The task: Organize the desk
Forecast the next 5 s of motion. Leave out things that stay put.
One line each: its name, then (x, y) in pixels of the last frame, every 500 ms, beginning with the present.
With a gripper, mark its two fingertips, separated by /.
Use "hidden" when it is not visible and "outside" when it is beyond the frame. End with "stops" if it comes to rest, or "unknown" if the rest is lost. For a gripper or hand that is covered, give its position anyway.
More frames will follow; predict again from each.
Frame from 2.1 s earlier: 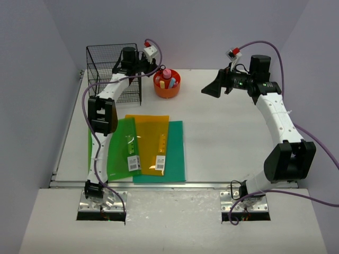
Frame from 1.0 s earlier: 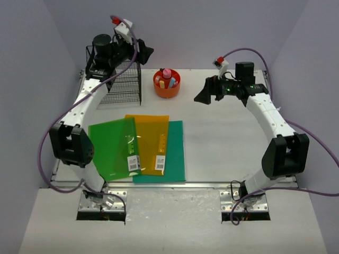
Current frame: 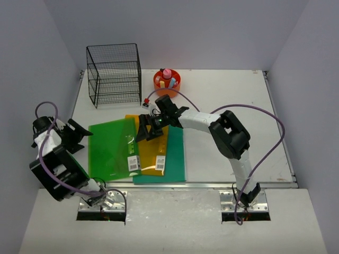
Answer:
green plastic folder: (113, 149) (115, 149) (126, 148) (130, 142) (133, 124) (116, 91) (113, 73) (117, 83) (119, 89) (120, 92) (122, 93)
robot's left gripper: (84, 144)/(91, 134) (89, 148)/(96, 140) (103, 141)/(110, 135) (106, 140)/(113, 134) (96, 121)/(105, 118) (87, 109)/(95, 108) (77, 83)/(86, 88) (86, 44)/(97, 63) (118, 72)/(123, 88) (125, 82)/(127, 94) (116, 73)/(122, 96)
robot's right gripper: (137, 141)/(147, 140) (136, 140)/(148, 141) (133, 138)/(144, 144) (141, 143)/(141, 143) (140, 121)/(140, 121) (129, 90)/(129, 90) (126, 78)/(126, 77) (130, 90)/(130, 88) (129, 91)/(129, 89) (132, 93)/(131, 91) (128, 94)/(128, 93)

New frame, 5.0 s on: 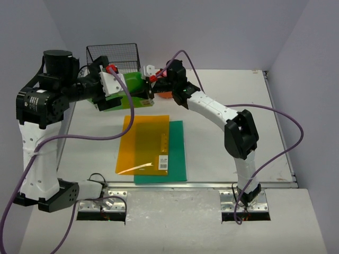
green plastic folder: (122, 93) (117, 101) (117, 104) (118, 104) (119, 105) (115, 97) (111, 85) (109, 69) (111, 65) stops
robot's left gripper: (116, 73)/(122, 96) (117, 75)/(121, 93) (120, 91)/(121, 102) (119, 98)/(120, 103) (120, 105)/(120, 105) (115, 95)/(115, 95) (101, 76)/(101, 76) (98, 55)/(98, 55) (103, 49)/(103, 49) (103, 51)/(103, 51) (103, 57)/(103, 57)
robot's right gripper: (128, 94)/(128, 93) (130, 104)/(130, 102) (130, 105)/(130, 103) (131, 106)/(131, 105) (131, 107)/(131, 105) (127, 110)/(124, 88) (135, 92)/(139, 71) (156, 87)/(165, 69) (158, 90)/(167, 73) stops

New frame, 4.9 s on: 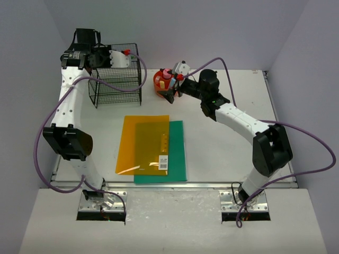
green plastic folder: (111, 66) (112, 64) (111, 60) (110, 55) (110, 50) (110, 47) (111, 54) (111, 57) stops
robot's left gripper: (103, 56)/(103, 56) (105, 54)/(105, 59) (103, 36)/(106, 49) (92, 12)/(102, 28) (92, 14)/(105, 28) (100, 28)/(113, 40) (94, 26)/(111, 39) (106, 68)/(121, 83) (121, 124)/(129, 132) (123, 140)/(129, 145) (125, 139)/(130, 143)
robot's right gripper: (158, 90)/(167, 73) (158, 90)/(167, 73) (158, 90)/(167, 73) (158, 90)/(168, 73) (159, 93)/(169, 77) (162, 94)/(172, 78) (161, 97)/(171, 82) (167, 116)/(178, 110) (166, 129)/(175, 132) (161, 128)/(168, 133) (156, 134)/(157, 135)

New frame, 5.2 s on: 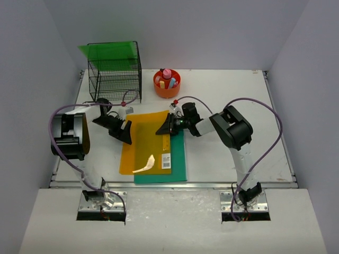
orange plastic folder: (147, 143) (141, 127) (143, 127) (145, 131) (147, 131) (147, 133) (145, 130) (138, 121) (128, 111) (121, 102) (116, 88)
robot's left gripper: (125, 139)/(131, 143) (141, 86)/(143, 102) (142, 102)/(139, 118) (147, 118)/(145, 130) (147, 125)/(146, 130) (143, 122)/(141, 137) (140, 128)/(140, 128) (137, 120)/(137, 120) (124, 112)/(124, 112) (102, 91)/(102, 91) (94, 70)/(94, 70)
robot's right gripper: (156, 134)/(157, 134) (152, 118)/(153, 117) (153, 129)/(153, 127) (153, 129)/(153, 127) (154, 129)/(154, 127) (154, 130)/(154, 128) (155, 132)/(154, 129) (153, 132)/(156, 114) (174, 91)/(183, 83) (173, 92)/(182, 84) (173, 93)/(181, 85)

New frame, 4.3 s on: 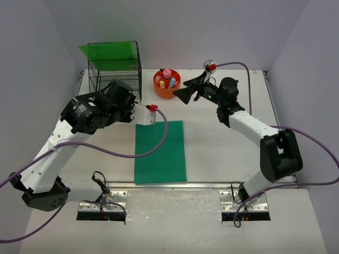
green plastic folder: (111, 57) (111, 57) (111, 57) (111, 57) (111, 57) (111, 57) (111, 57) (111, 57) (111, 56) (111, 56) (111, 49)
orange plastic folder: (123, 108) (118, 94) (114, 81) (111, 73) (112, 73) (112, 72) (112, 72) (113, 71) (113, 70) (111, 65) (112, 59)
robot's left gripper: (119, 105)/(119, 105) (94, 81)/(94, 81) (99, 66)/(99, 66) (105, 63)/(105, 63) (105, 66)/(105, 66) (108, 69)/(108, 69) (108, 69)/(108, 69) (107, 64)/(108, 72) (107, 66)/(107, 66) (102, 44)/(106, 64) (101, 26)/(108, 43)
robot's right gripper: (174, 91)/(183, 83) (173, 93)/(181, 85) (173, 94)/(181, 86) (173, 95)/(182, 87) (173, 95)/(182, 87) (173, 95)/(182, 87) (173, 97)/(182, 89) stops

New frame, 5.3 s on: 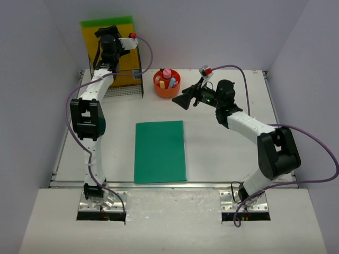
teal folder: (160, 152) (160, 152) (160, 152) (160, 152) (163, 153) (160, 144) (154, 125) (153, 126) (152, 128) (151, 128) (146, 121)
robot's left gripper: (101, 27)/(111, 43) (91, 26)/(110, 42) (127, 128)/(135, 134) (136, 142)/(143, 142) (143, 142)/(149, 143) (137, 133)/(145, 135) (150, 104)/(148, 123) (146, 110)/(143, 128) (144, 95)/(143, 114) (152, 116)/(151, 121) (146, 117)/(146, 119)
robot's right gripper: (173, 99)/(181, 92) (176, 115)/(186, 111) (185, 138)/(195, 139) (178, 135)/(184, 140) (168, 138)/(171, 141) (167, 132)/(167, 132) (157, 116)/(157, 114) (160, 122)/(160, 120) (159, 126)/(159, 124) (158, 126)/(158, 124) (159, 135)/(159, 117)

